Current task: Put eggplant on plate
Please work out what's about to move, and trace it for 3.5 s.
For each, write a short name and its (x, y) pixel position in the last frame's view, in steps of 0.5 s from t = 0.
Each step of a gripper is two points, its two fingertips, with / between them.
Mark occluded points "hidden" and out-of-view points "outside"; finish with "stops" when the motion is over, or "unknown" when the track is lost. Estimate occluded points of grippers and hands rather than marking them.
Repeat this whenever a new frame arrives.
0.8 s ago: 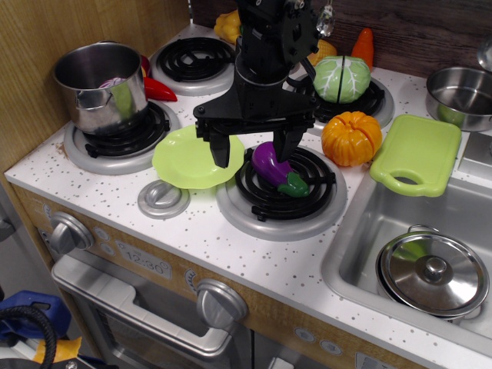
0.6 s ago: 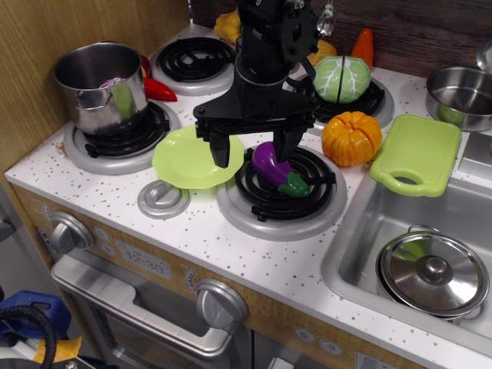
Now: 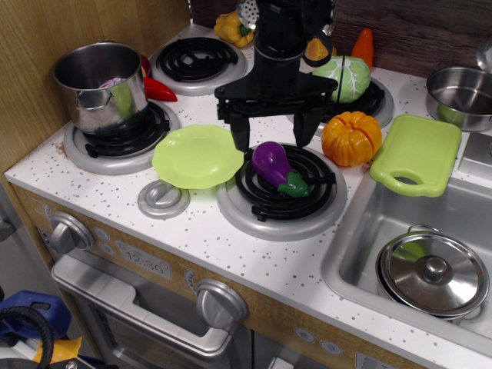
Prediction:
purple toy eggplant: (278, 168) (278, 168) (279, 168) (281, 167) (281, 168) (270, 149) (223, 126) (197, 131)
black robot gripper: (242, 151)/(302, 147) (253, 161)/(311, 155) (249, 168)/(303, 160) (252, 169)/(299, 162) (254, 170)/(297, 163) (242, 146)/(288, 145) (198, 121)/(241, 124) (173, 126)/(215, 130)

